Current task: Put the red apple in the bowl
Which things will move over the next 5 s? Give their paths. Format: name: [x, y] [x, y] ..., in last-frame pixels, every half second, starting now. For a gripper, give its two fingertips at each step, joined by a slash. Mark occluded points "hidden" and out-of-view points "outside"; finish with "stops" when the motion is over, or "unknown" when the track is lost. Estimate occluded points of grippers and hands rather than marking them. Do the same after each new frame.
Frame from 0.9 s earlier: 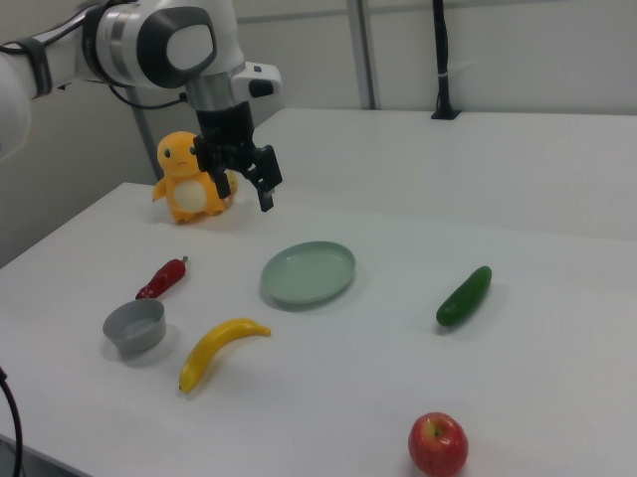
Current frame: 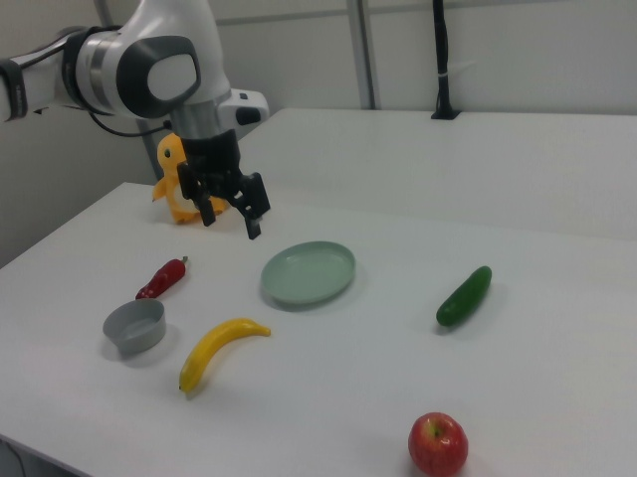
red apple: [438, 445] [438, 445] [440, 446] [442, 448] [445, 450] [431, 409] [368, 367] [271, 326] [175, 284] [158, 296] [143, 310]
gripper: [256, 237]/[215, 225] [348, 296]/[307, 280] [431, 378]/[382, 354] [468, 436]/[418, 410] [469, 467]/[422, 446] [466, 449]/[423, 431] [381, 340]/[349, 330] [277, 291]/[249, 284] [192, 287]/[165, 282] [140, 295]/[111, 293] [135, 311]/[102, 306]

